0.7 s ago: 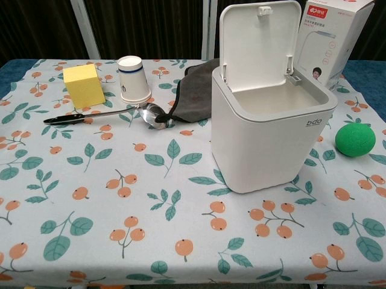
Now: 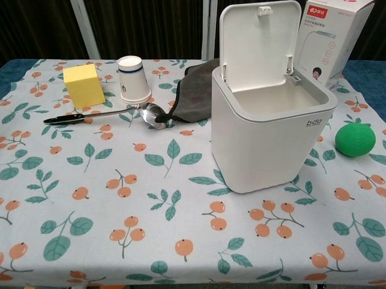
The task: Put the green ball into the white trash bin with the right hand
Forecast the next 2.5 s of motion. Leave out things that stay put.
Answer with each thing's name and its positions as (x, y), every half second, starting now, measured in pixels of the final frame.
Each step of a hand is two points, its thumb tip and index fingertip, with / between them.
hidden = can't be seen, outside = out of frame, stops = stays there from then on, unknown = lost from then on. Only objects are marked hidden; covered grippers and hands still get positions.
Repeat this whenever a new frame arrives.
green ball: (355, 140) (355, 140) (355, 140) (358, 143) (379, 72) (332, 67)
right robot hand: outside (385, 148)/(365, 93) (370, 163)/(341, 108) (364, 160)/(342, 129) outside (330, 85)/(335, 34)

